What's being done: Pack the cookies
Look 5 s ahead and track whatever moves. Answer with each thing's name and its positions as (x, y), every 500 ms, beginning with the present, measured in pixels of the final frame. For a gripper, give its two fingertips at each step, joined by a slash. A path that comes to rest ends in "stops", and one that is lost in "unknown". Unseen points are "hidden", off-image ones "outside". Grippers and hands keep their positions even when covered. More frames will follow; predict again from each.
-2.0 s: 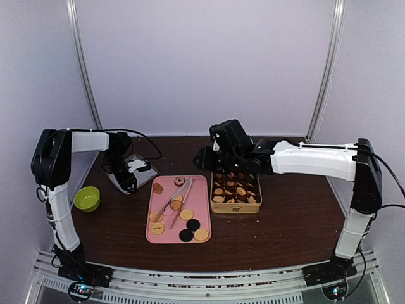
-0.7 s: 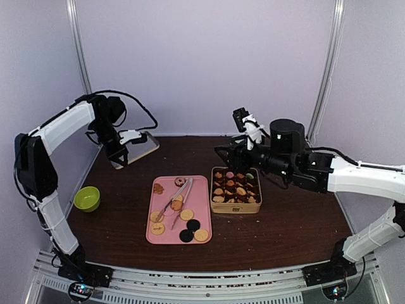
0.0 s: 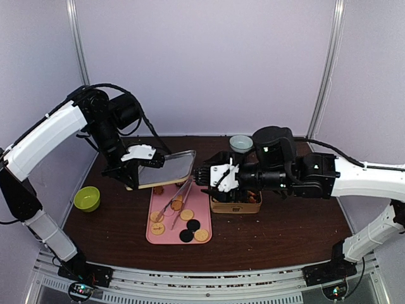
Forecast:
bear-print tin lid: (162, 170) (162, 176) (163, 182) (164, 182) (165, 184) (165, 187) (162, 178) (195, 135) (226, 158) (230, 174) (232, 178)
robot's left gripper: (136, 188)/(136, 188) (136, 195)/(136, 195) (133, 197)/(133, 197) (134, 199)/(134, 199) (135, 200)/(135, 201) (135, 201)/(135, 201) (140, 178)/(130, 204) (116, 110)/(125, 137) (134, 121)/(144, 143) (153, 146)/(159, 164) (155, 153)/(161, 172)
robot's right gripper: (202, 191)/(202, 165) (196, 195)/(193, 175) (192, 192)/(190, 173) (201, 197)/(203, 171) (188, 195)/(186, 172) (185, 195)/(184, 188) (182, 188)/(182, 185) (200, 153)/(201, 150) (235, 152)/(237, 152) (240, 172)/(241, 173) (244, 180)/(246, 181)

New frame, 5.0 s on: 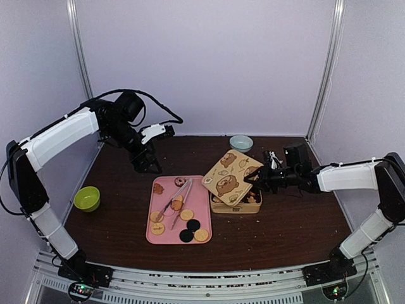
bear-print tin lid: (232, 178) (234, 182) (232, 184) (233, 184) (234, 184) (234, 184) (232, 184) (230, 184) (233, 183) (237, 185) (237, 185)
robot's left gripper: (155, 154)/(161, 173) (158, 159)/(163, 177) (160, 161)/(164, 179) (161, 160)/(166, 177) (175, 150)/(183, 164) (191, 152)/(202, 164) (195, 163)/(207, 175) (193, 174)/(204, 186) (195, 177)/(205, 191) (200, 181)/(209, 195) (197, 177)/(205, 192)
robot's right gripper: (245, 179)/(246, 181) (247, 184)/(250, 189) (245, 180)/(255, 193) (252, 183)/(266, 195) (300, 152)/(316, 169) (266, 184)/(285, 195) (254, 183)/(264, 190) (252, 175)/(257, 178) (253, 171)/(258, 173) (256, 178)/(265, 181) (260, 182)/(268, 184)

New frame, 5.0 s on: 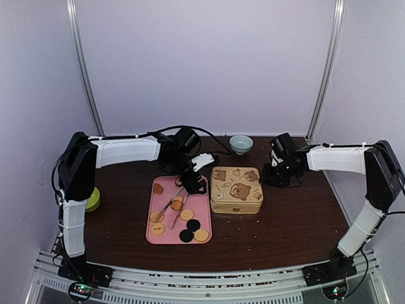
robot's left gripper: (197, 178)/(205, 192) (201, 173)/(209, 187) (207, 179)/(214, 193) (207, 179)/(214, 193) (205, 179)/(204, 202) (218, 191)/(210, 213) (222, 192)/(215, 213) (221, 194)/(218, 206) (222, 195)/(221, 201) (218, 196)/(216, 204) (189, 165)/(192, 187)
robot's right gripper: (260, 181)/(268, 183) (258, 186)/(265, 188) (256, 191)/(262, 192) (257, 193)/(261, 194) (261, 197)/(269, 198) (266, 186)/(275, 186) (268, 184)/(277, 184) (268, 185)/(276, 185) (256, 186)/(263, 186) (251, 200)/(256, 200) (245, 174)/(264, 176)

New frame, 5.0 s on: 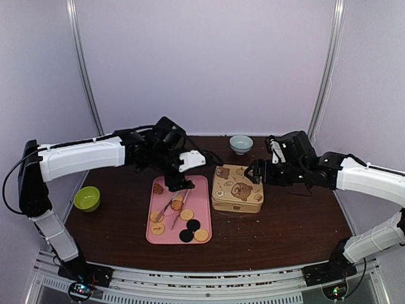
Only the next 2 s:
robot's left gripper: (189, 165)/(192, 187) (109, 153)/(127, 164) (90, 171)/(110, 175) (85, 159)/(106, 162) (86, 161)/(107, 164)
robot's right gripper: (245, 174)/(264, 176) (279, 162)/(305, 163) (313, 170)/(338, 174) (321, 166)/(343, 173) (311, 162)/(333, 167)

